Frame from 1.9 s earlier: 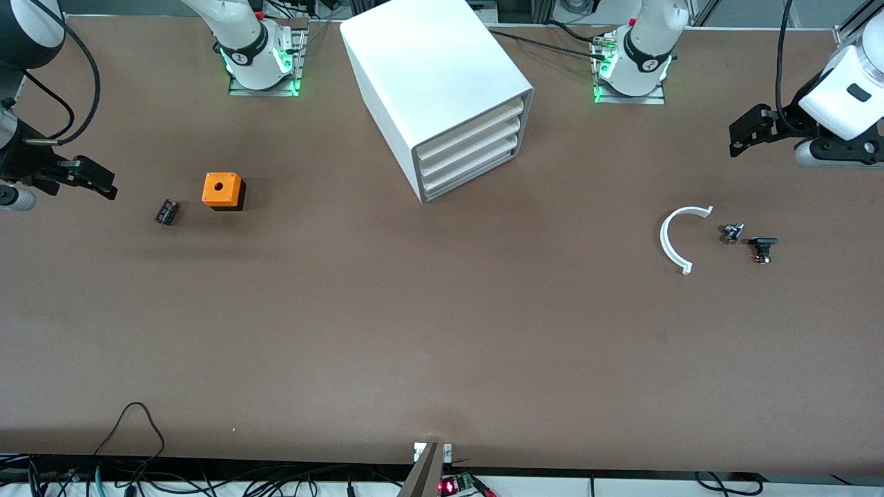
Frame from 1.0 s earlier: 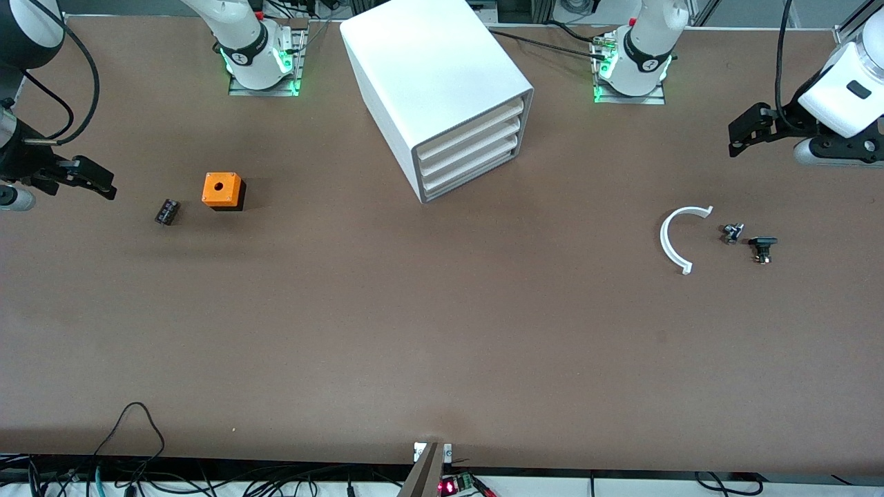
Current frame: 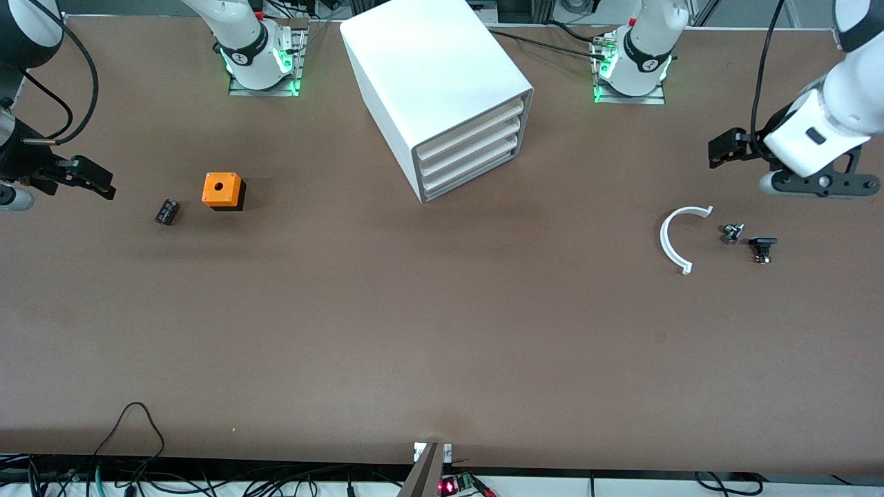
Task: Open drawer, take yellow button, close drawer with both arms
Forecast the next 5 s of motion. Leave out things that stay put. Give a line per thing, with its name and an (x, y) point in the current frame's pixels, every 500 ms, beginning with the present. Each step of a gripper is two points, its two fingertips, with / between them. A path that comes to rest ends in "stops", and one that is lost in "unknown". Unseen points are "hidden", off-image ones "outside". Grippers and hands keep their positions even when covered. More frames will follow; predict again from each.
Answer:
white drawer: (445, 79) (445, 79) (445, 79) (445, 79) (445, 79) (445, 79) (450, 89) (469, 126) (479, 143) (485, 153) (491, 164)
yellow push button with black body: hidden hidden hidden hidden hidden hidden hidden (477, 145) (482, 153) (488, 163) (495, 174)
robot's left gripper: (713, 162)/(769, 165) (667, 168)/(713, 175) (593, 153)/(622, 163) (551, 150)/(566, 162) (510, 128)/(524, 146) (497, 117)/(510, 133) (482, 115)/(490, 124) (496, 149)/(498, 152) (523, 195)/(526, 198) (539, 217)/(557, 229) (614, 248)/(634, 261)
robot's right gripper: (57, 190)/(110, 195) (57, 191)/(111, 195) (58, 189)/(111, 194) (54, 188)/(109, 192) (56, 187)/(110, 191) (56, 186)/(109, 191) (55, 186)/(109, 191) (59, 183)/(112, 187) (65, 178)/(117, 182) (93, 179)/(143, 181) (204, 180)/(252, 167)

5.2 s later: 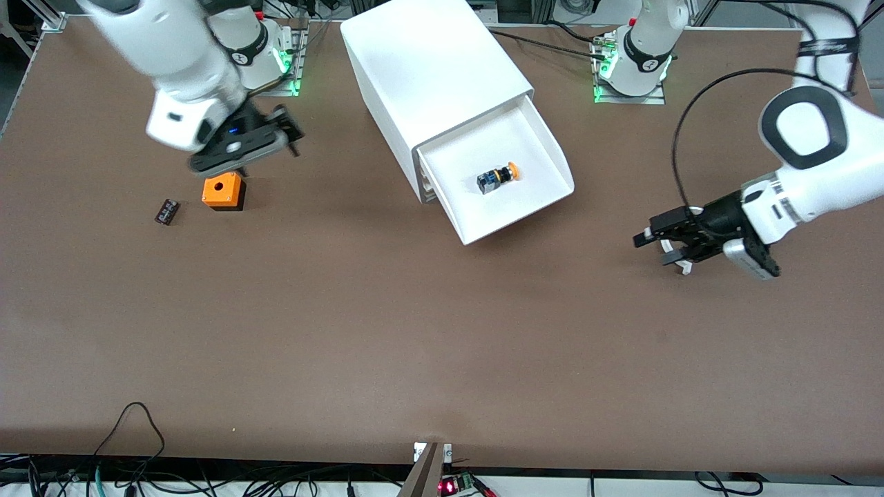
yellow push button with black body: (497, 177) (497, 177) (497, 177) (497, 177) (497, 177) (497, 177) (497, 177) (497, 177) (497, 175) (493, 177) (427, 215)
robot's left gripper: (633, 246)/(659, 262) (715, 202)/(757, 223) (753, 158)/(810, 167) (756, 183)/(814, 190) (757, 192)/(815, 199) (757, 194)/(816, 202) (758, 194)/(816, 202) (758, 194)/(816, 202) (757, 195)/(815, 203) (755, 197)/(813, 204) (742, 207)/(799, 215)
robot's right gripper: (243, 174)/(290, 155) (382, 174)/(419, 138) (445, 190)/(460, 145) (478, 189)/(480, 146) (483, 209)/(483, 168) (491, 202)/(487, 164) (493, 200)/(489, 165) (494, 191)/(491, 174) (495, 190)/(493, 177) (492, 190)/(490, 176) (417, 228)/(420, 213)

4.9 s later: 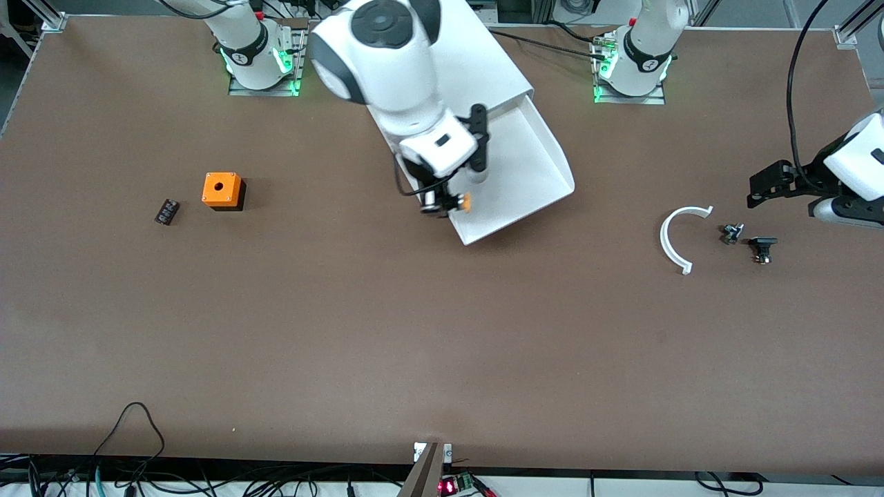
white drawer: (493, 167) (493, 167) (493, 167) (491, 164) (469, 124) (451, 90) (446, 81) stops
yellow push button with black body: (449, 203) (360, 251) (269, 275) (219, 261) (216, 250) stops
robot's left gripper: (750, 204)/(807, 212) (668, 231)/(719, 229) (590, 253)/(630, 242) (528, 228)/(563, 212) (500, 187)/(537, 176) (479, 154)/(517, 148) (477, 149)/(515, 143) (478, 150)/(517, 144) (566, 227)/(602, 209) (670, 210)/(717, 197) (724, 173)/(778, 163)
robot's right gripper: (441, 217)/(442, 203) (348, 258)/(358, 244) (262, 273)/(278, 267) (217, 260)/(231, 258) (214, 249)/(227, 246) (205, 253)/(218, 249) (188, 255)/(224, 245) (170, 247)/(213, 240) (162, 225)/(211, 226) (85, 197)/(140, 204) (23, 156)/(82, 169)

